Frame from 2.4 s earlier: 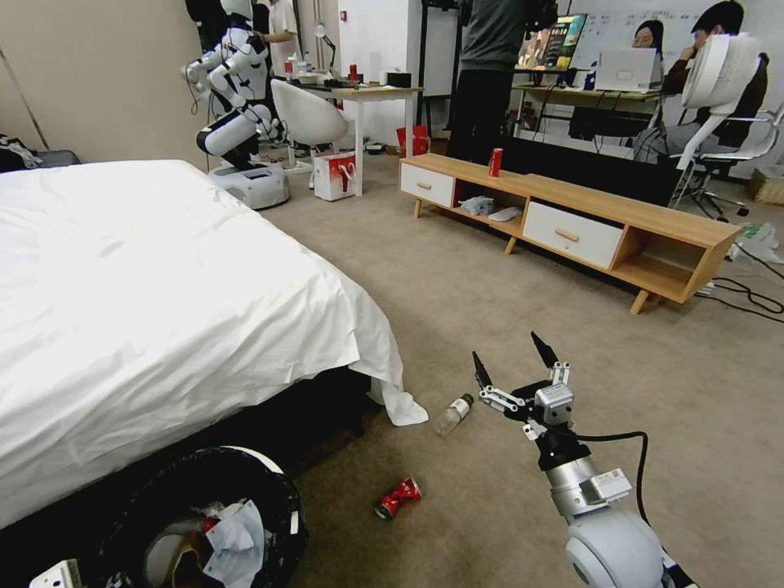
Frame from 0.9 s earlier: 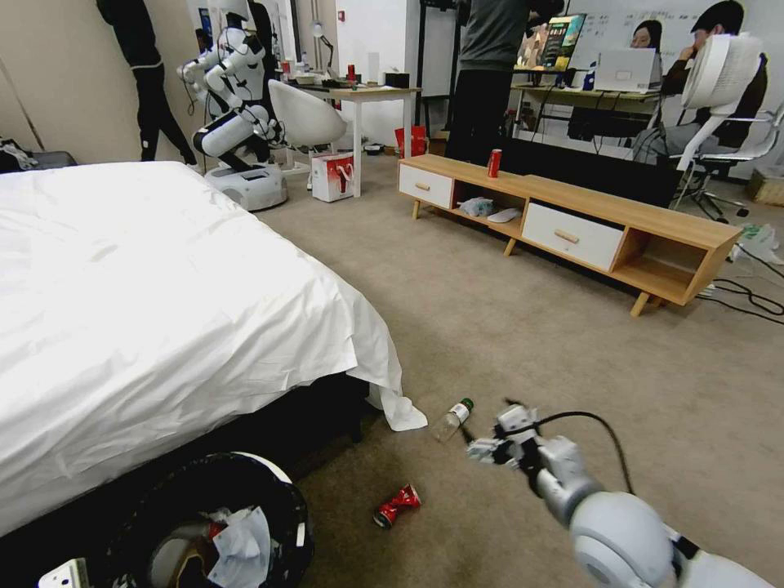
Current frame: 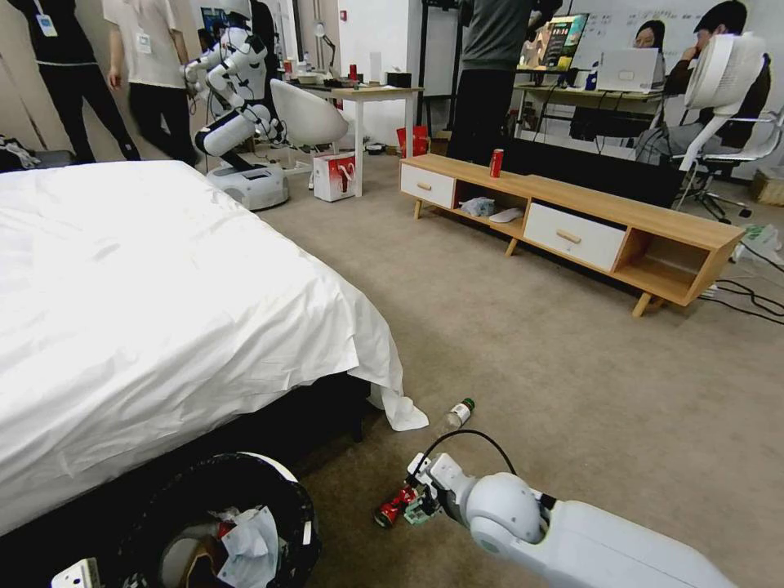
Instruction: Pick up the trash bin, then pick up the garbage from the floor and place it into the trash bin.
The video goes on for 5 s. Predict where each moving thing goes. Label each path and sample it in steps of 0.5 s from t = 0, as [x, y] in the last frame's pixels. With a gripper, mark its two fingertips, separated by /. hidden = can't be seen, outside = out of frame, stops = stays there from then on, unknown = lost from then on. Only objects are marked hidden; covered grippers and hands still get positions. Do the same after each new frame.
robot's right gripper: [435, 463]/[404, 503] [432, 457]/[407, 496] [390, 442]/[375, 482] [379, 457]/[366, 500] [389, 483]/[379, 529] [412, 491]/[402, 536] [413, 475]/[402, 517] [404, 469]/[393, 511] [397, 470]/[387, 512] [391, 477]/[380, 516] [385, 493]/[380, 509]

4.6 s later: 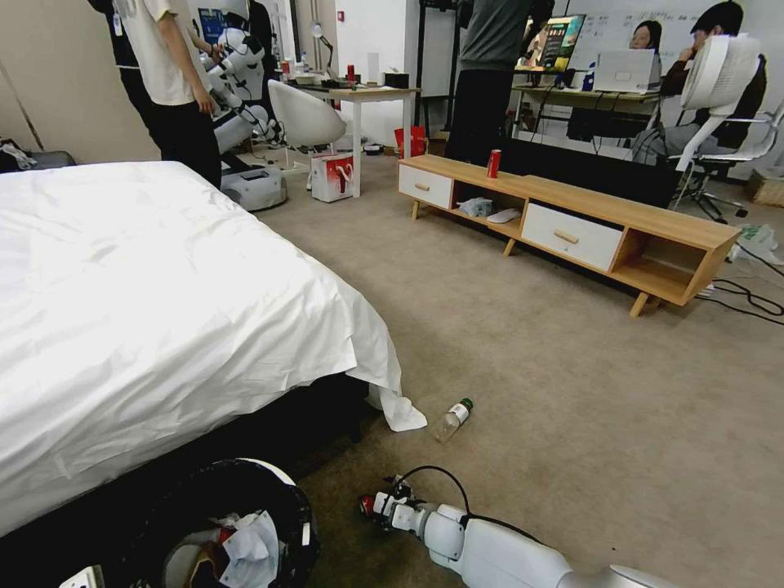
black-lined trash bin: [220, 540] [220, 540] [225, 542] [230, 541] [240, 533] [244, 532] [243, 530] [241, 527] stops
crushed red can: [385, 507] [385, 505] [389, 491] [401, 469] [415, 408] [354, 368] [260, 424] [232, 481] [230, 500] [238, 512] [234, 517]
robot's left gripper: [150, 575]/[150, 574] [151, 575]/[152, 574] [151, 578]/[152, 577] [161, 573]/[162, 572] [170, 567]/[171, 567] [175, 565]/[175, 565] [172, 562]/[173, 562] [168, 559]/[169, 559] stops
robot's right gripper: [389, 480]/[379, 516] [384, 496]/[381, 507] [387, 503]/[384, 511] [408, 459]/[404, 465] [425, 393]/[419, 398] [346, 357]/[339, 364] [246, 412]/[240, 424] [233, 475]/[227, 488] [229, 492]/[224, 506] [238, 504]/[234, 517] [233, 506]/[226, 526]

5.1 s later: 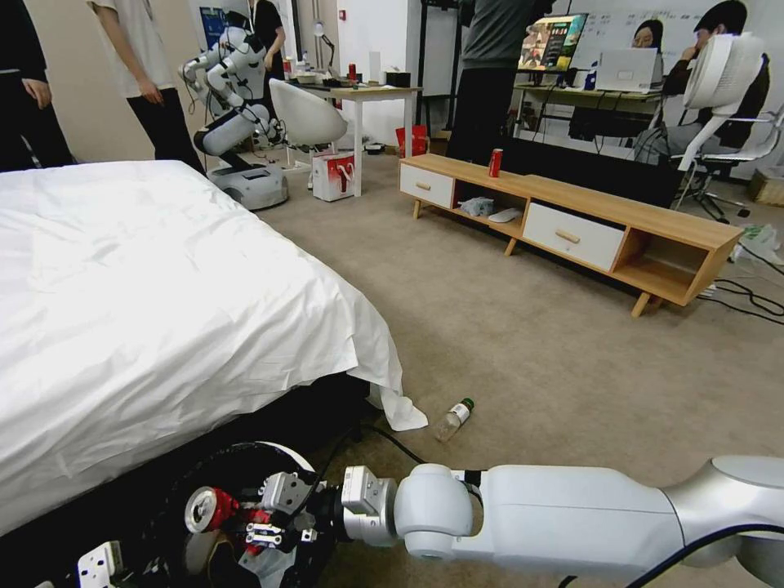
crushed red can: [233, 518] [255, 534] [255, 540] [255, 545] [254, 551] [252, 556] [253, 557] [256, 553] [258, 548] stops
robot's left gripper: [170, 553]/[171, 552] [170, 553]/[170, 553] [171, 555]/[171, 554] [167, 555]/[167, 555] [166, 560]/[166, 559] [159, 568]/[160, 568] [161, 566]/[161, 565] [167, 566]/[168, 565] [168, 557]/[169, 557] stops
robot's right gripper: [232, 500]/[222, 527] [243, 473]/[217, 545] [251, 462]/[222, 541] [279, 398]/[245, 466] [386, 287]/[341, 329] [516, 232]/[463, 244] [598, 244]/[544, 239] [633, 276]/[572, 271] [629, 318]/[562, 319] [638, 347]/[565, 349] [645, 347]/[572, 350]

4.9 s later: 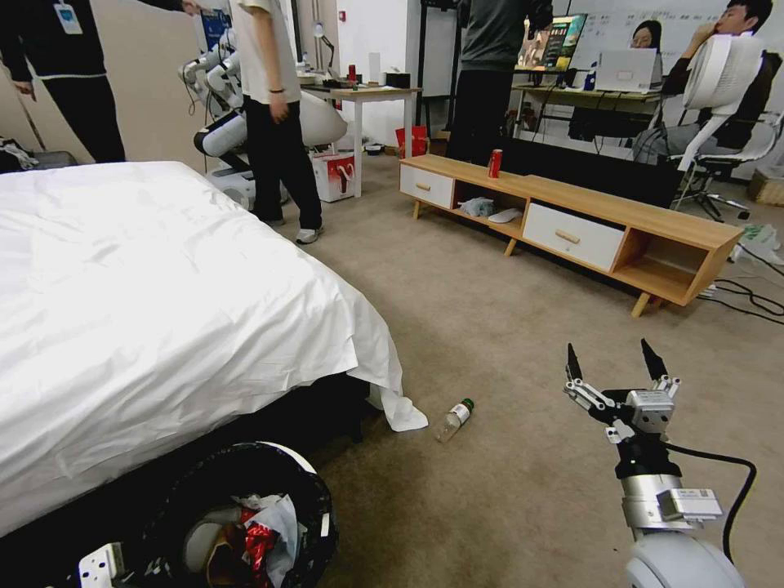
clear bottle with green cap: [454, 420] [454, 420] [454, 420] [448, 420] [434, 421] [416, 421] [388, 421] [355, 422] [331, 423] [326, 422] [344, 420]
robot's right gripper: [645, 346]/[572, 349] [645, 348]/[573, 352] [631, 347]/[561, 352] [615, 347]/[548, 353] [610, 347]/[544, 353] [604, 348]/[539, 354] [601, 347]/[536, 354] [601, 346]/[536, 353] [597, 347]/[533, 355] [593, 347]/[530, 355] [590, 346]/[527, 354]

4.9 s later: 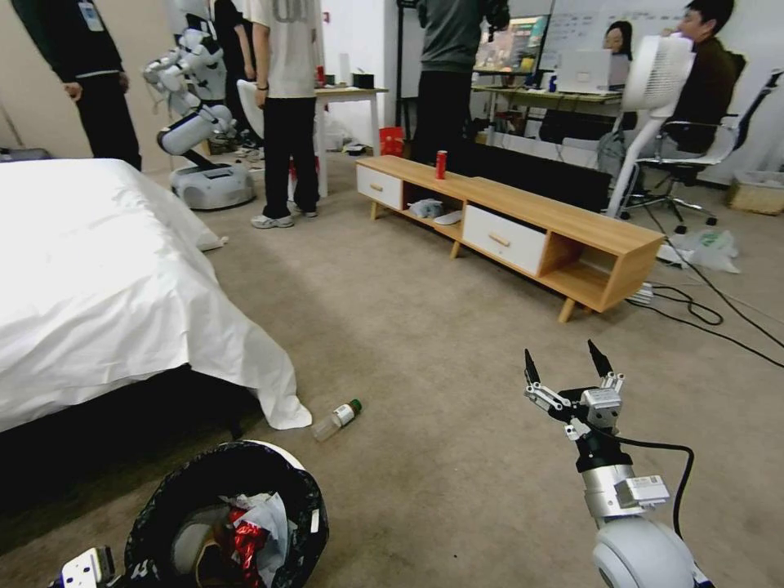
clear bottle with green cap: [337, 420] [373, 418] [409, 416] [409, 420] [411, 438] [413, 461] [414, 472] [414, 475] [414, 484] [415, 497] [416, 509]
robot's right gripper: [591, 346]/[528, 354] [588, 347]/[526, 354] [592, 348]/[529, 356] [597, 350]/[533, 358] [596, 349]/[532, 358] [593, 350]/[530, 359] [587, 350]/[525, 360] [586, 351]/[524, 361] [586, 350]/[524, 361] [586, 351]/[524, 362] [568, 346]/[509, 360]

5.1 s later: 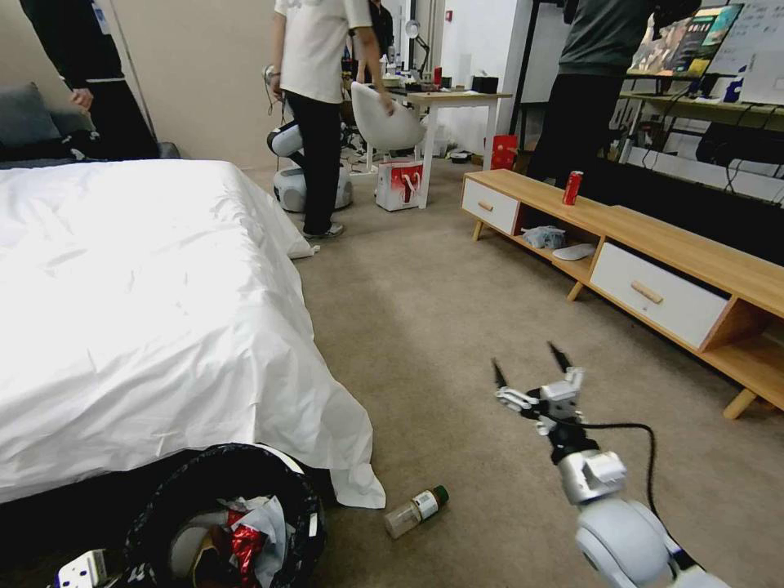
robot's left gripper: [155, 557]/[155, 556] [160, 555]/[160, 555] [163, 554]/[163, 553] [165, 552]/[166, 552] [166, 555]/[167, 554] [167, 554]/[168, 554] [171, 555]/[171, 554] stops
robot's right gripper: [558, 346]/[501, 362] [486, 375]/[441, 394] [406, 445]/[374, 485] [397, 446]/[384, 495] [395, 470]/[387, 521] [399, 500]/[394, 553] [425, 509]/[420, 561] [440, 493]/[435, 541] [438, 474]/[432, 519] [424, 469]/[417, 513] [406, 468]/[398, 512]

